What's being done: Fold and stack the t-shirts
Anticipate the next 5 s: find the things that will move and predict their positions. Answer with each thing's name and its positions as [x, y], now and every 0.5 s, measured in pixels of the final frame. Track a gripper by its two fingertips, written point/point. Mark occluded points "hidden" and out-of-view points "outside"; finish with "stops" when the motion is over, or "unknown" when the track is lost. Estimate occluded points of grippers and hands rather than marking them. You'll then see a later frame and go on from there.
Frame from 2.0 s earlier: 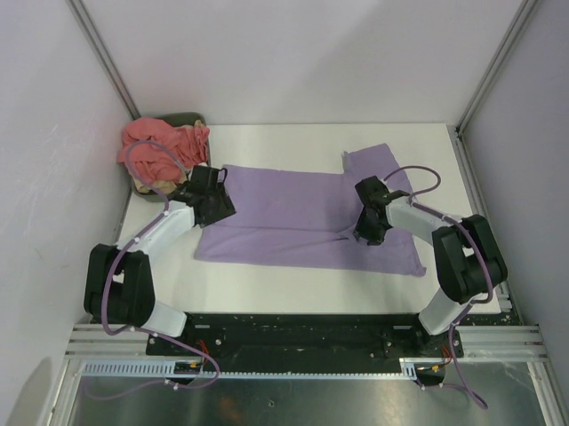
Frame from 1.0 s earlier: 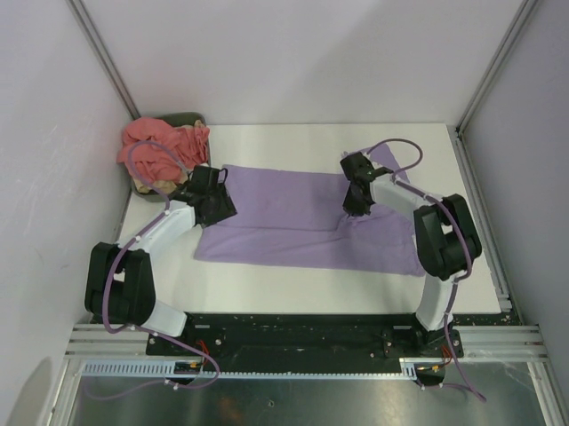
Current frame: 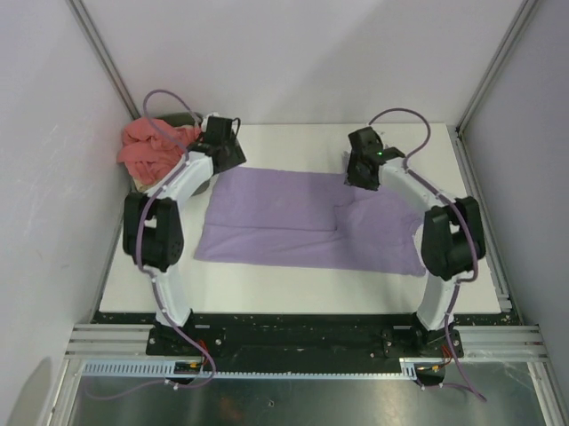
robot's left gripper: [223, 168]/[239, 161] [221, 160]/[234, 155] [220, 167]/[230, 162] [221, 166]/[228, 162] [225, 165]/[225, 165] [226, 167]/[226, 167] [228, 166]/[228, 166] [228, 167]/[228, 167] [226, 162]/[226, 162] [220, 159]/[220, 159] [212, 173]/[212, 173]
robot's right gripper: [352, 184]/[365, 187] [360, 181]/[374, 185] [363, 181]/[376, 185] [363, 181]/[376, 185] [369, 177]/[382, 181] [393, 172]/[404, 179] [400, 158]/[411, 165] [400, 172]/[408, 176] [404, 175]/[404, 175] [413, 164]/[413, 164] [416, 190]/[416, 190]

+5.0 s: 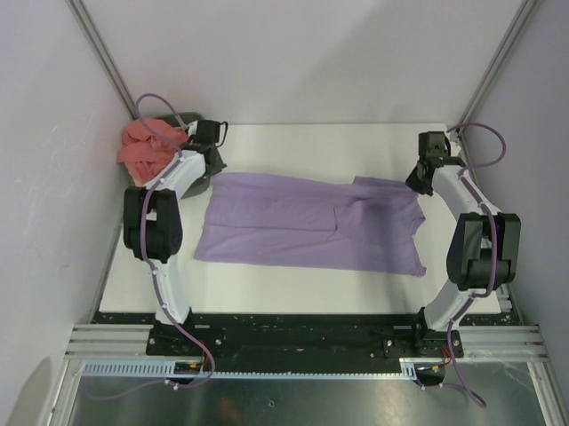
purple t-shirt: [312, 225] [313, 232] [312, 234] stops
robot's left gripper: [212, 172]/[212, 172] [206, 200]/[206, 200] [203, 192]/[203, 192] [203, 204]/[203, 204] [200, 205]/[200, 205] [199, 221]/[203, 219] [217, 202]/[224, 198] [246, 219]/[249, 218] [258, 213]/[265, 211] [309, 200]/[316, 200] [336, 203]/[346, 203]
robot's right gripper: [416, 190]/[416, 190] [409, 221]/[409, 221] [411, 213]/[411, 213] [406, 231]/[406, 231] [409, 226]/[409, 226] [403, 240]/[406, 242] [387, 215]/[398, 221] [374, 202]/[384, 207] [394, 202]/[404, 207] [403, 207]/[413, 213] [403, 212]/[409, 216]

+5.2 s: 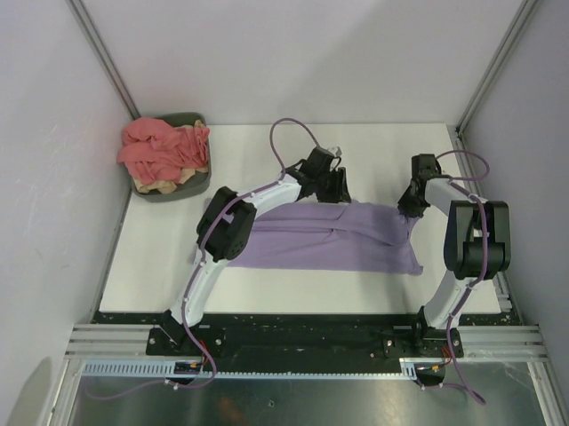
robot's left gripper: [340, 202]/[351, 201] [349, 205]/[360, 204] [355, 206]/[358, 206] [359, 211]/[359, 211] [361, 212]/[362, 212] [351, 228]/[351, 228] [344, 248]/[344, 248] [343, 249]/[343, 249] [344, 247]/[344, 247] [343, 245]/[343, 245] [339, 245]/[341, 246]
robot's right gripper: [403, 213]/[405, 214] [403, 211]/[404, 212] [401, 211]/[405, 213] [400, 210]/[408, 215] [400, 207]/[410, 213] [401, 205]/[411, 211] [394, 211]/[406, 218] [381, 212]/[397, 219] [394, 221]/[394, 221] [395, 247]/[395, 247] [389, 256]/[395, 259]

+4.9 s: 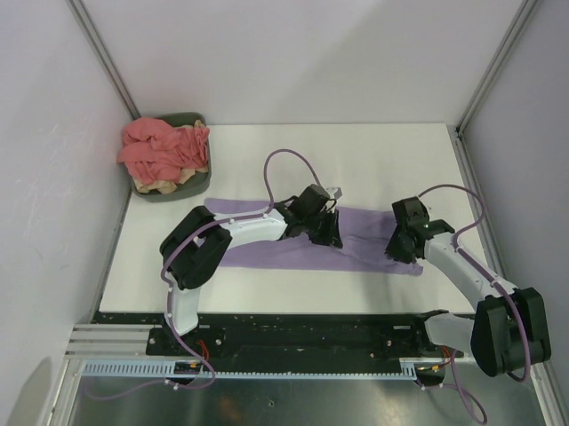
purple t-shirt: [309, 237] [309, 237] [309, 237] [309, 237] [309, 237] [309, 235] [309, 231] [313, 217] [317, 209] [329, 214] [341, 219]
robot's left gripper: [339, 246]/[341, 246] [330, 241]/[334, 242] [343, 236]/[345, 236] [339, 243]/[342, 243] [327, 217]/[332, 217] [309, 224]/[314, 224] [288, 218]/[294, 217] [275, 229]/[281, 229] [283, 252]/[287, 252] [309, 267]/[313, 267] [351, 272]/[357, 273]
robot's right gripper: [390, 256]/[395, 258] [390, 253]/[400, 258] [389, 262]/[392, 264] [388, 266]/[395, 271] [388, 262]/[398, 273] [390, 265]/[398, 278] [401, 249]/[406, 261] [394, 173]/[402, 182] [381, 158]/[395, 167] [398, 163]/[411, 172] [397, 182]/[411, 192]

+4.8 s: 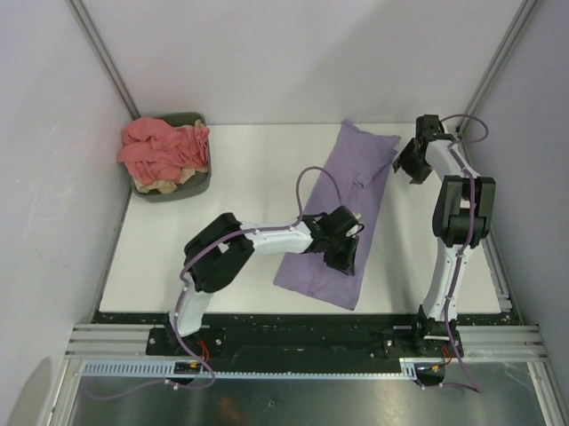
purple t-shirt: [341, 219] [341, 219] [341, 219] [341, 219] [342, 219] [346, 220] [349, 221] [351, 223] [353, 220] [355, 210] [356, 196]
robot's left gripper: [348, 272]/[353, 273] [316, 261]/[322, 262] [278, 272]/[285, 273] [275, 272]/[282, 272] [272, 273]/[281, 274] [270, 275]/[281, 276] [283, 286]/[294, 289] [290, 289]/[299, 291] [297, 296]/[297, 296] [330, 240]/[330, 240] [335, 200]/[335, 200]
robot's right gripper: [398, 173]/[412, 182] [375, 225]/[390, 234] [364, 288]/[374, 294] [351, 299]/[361, 306] [352, 302]/[358, 307] [355, 304]/[355, 304] [376, 306]/[376, 306] [371, 314]/[371, 314] [370, 316]/[370, 316] [372, 265]/[372, 265] [383, 214]/[383, 214]

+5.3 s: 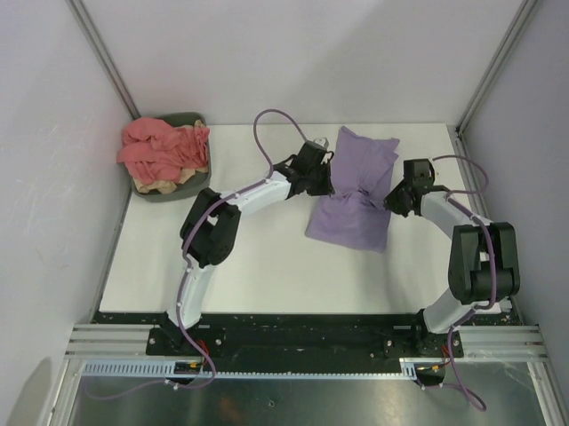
robot's left gripper: [333, 192]/[333, 192] [334, 187]/[334, 187] [320, 181]/[329, 180] [335, 189]/[335, 189] [329, 184]/[330, 184] [305, 198]/[315, 196] [299, 221]/[307, 219] [300, 224]/[308, 223] [301, 225]/[309, 224] [300, 228]/[308, 227] [298, 231]/[308, 230]
robot's right gripper: [387, 205]/[387, 205] [388, 202]/[389, 203] [384, 191]/[391, 196] [364, 194]/[368, 196] [363, 190]/[368, 193] [370, 179]/[376, 183] [378, 224]/[384, 227] [378, 246]/[384, 249] [379, 252]/[384, 255] [379, 243]/[385, 247] [379, 245]/[386, 248]

